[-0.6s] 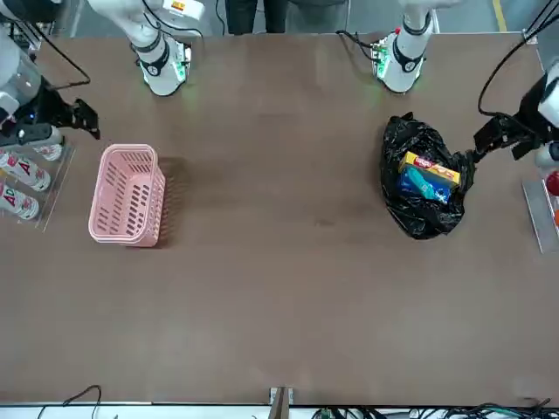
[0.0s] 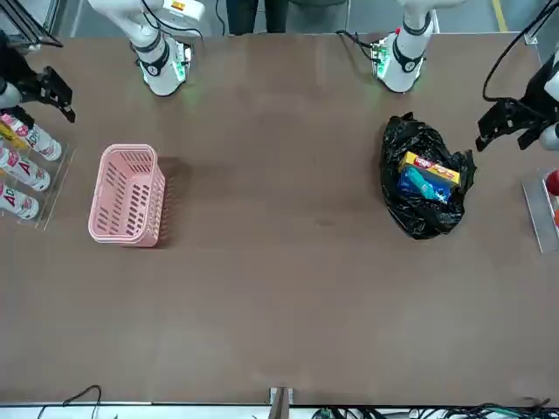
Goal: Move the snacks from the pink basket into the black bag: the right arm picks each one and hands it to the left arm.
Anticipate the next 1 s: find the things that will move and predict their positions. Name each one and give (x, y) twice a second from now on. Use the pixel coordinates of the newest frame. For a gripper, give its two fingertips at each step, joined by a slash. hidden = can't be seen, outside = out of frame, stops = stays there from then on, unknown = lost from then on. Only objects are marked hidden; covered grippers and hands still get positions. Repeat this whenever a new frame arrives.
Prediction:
left gripper: (73, 121)/(32, 127) (70, 136)/(29, 142) (66, 137)/(24, 142)

